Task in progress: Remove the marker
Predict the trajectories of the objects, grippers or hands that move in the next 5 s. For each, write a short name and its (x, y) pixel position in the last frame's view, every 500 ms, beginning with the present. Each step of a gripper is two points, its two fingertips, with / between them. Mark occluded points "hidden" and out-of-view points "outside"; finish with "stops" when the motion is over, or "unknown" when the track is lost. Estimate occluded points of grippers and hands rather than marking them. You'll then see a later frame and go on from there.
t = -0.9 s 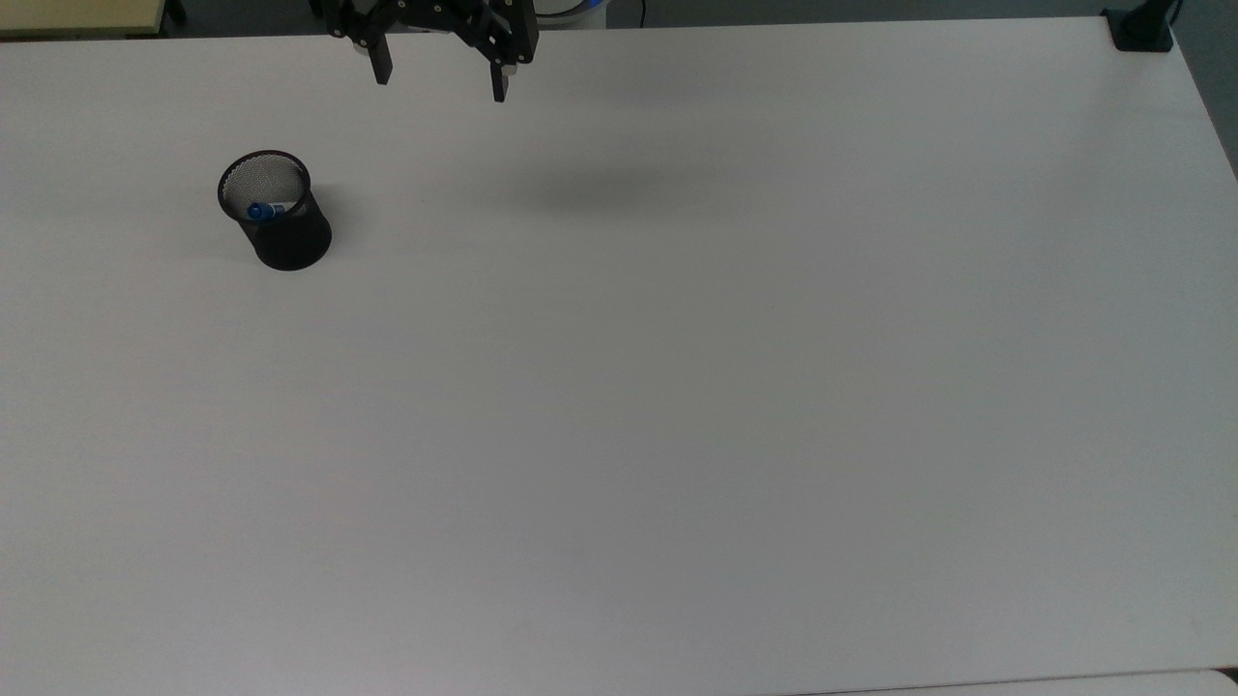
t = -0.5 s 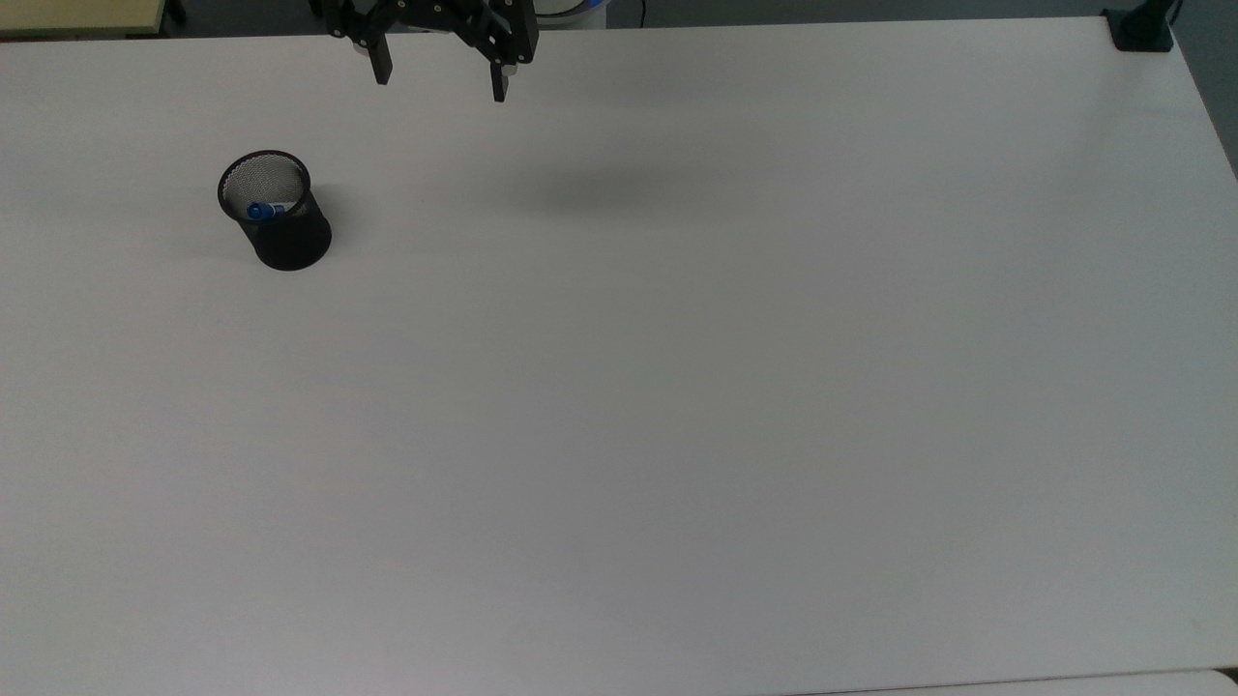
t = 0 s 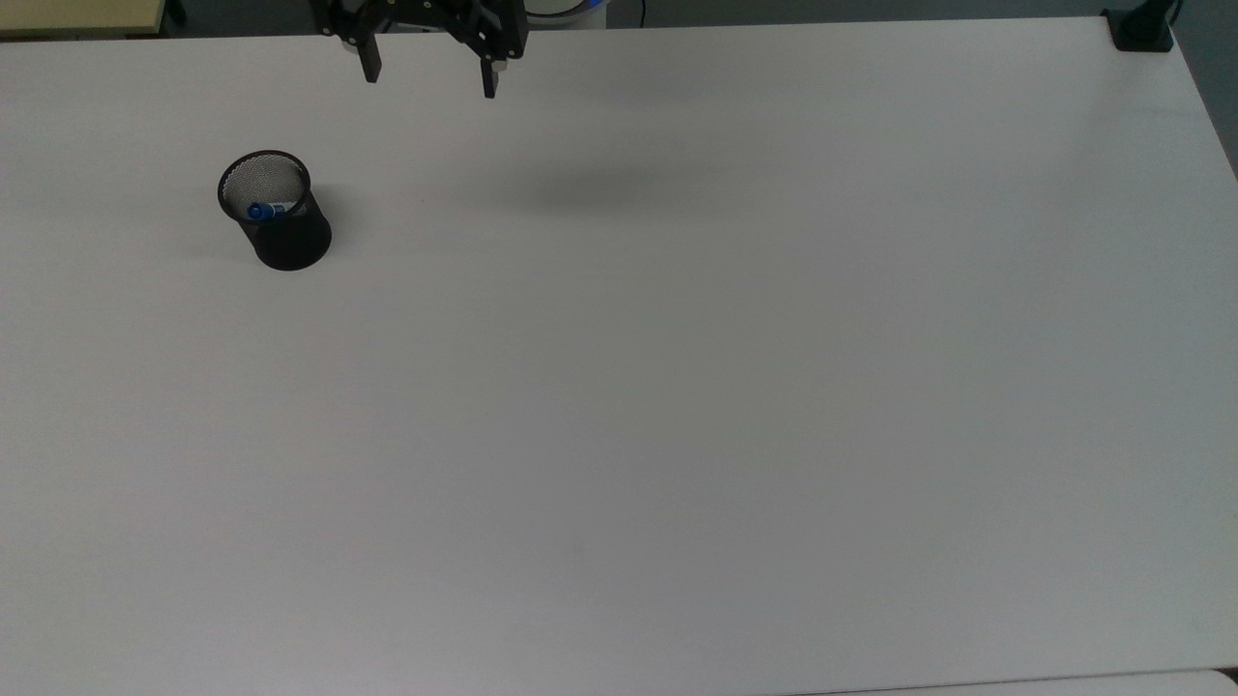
blue and white marker: (282, 213) (282, 213) (282, 213) (282, 213) (281, 216) (279, 214) (232, 147) (273, 96) (471, 123) (565, 198) (563, 230)
gripper: (378, 75)/(485, 89) (254, 63)/(365, 60) (215, 147)/(313, 150) (221, 190)/(307, 196) (248, 213)/(279, 217) (254, 215)/(270, 217) (197, 148)/(215, 152) (222, 62)/(242, 64) (449, 127)/(466, 127) (553, 229)/(568, 229) (552, 269)/(567, 270)

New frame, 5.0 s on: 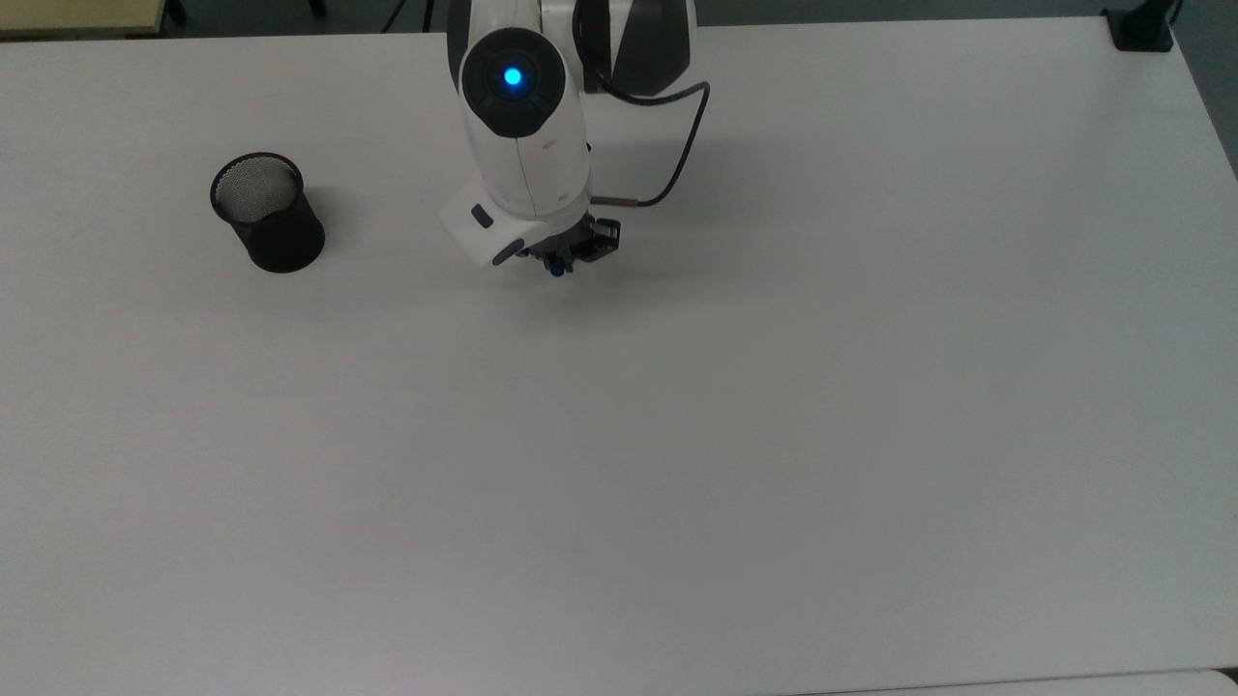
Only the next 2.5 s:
blue and white marker: (563, 226) (565, 259) stops
gripper: (553, 264)/(567, 265) (556, 304)/(571, 306) (519, 278)/(599, 290) (454, 113)/(550, 133) (393, 20)/(494, 43) (360, 21)/(468, 33)

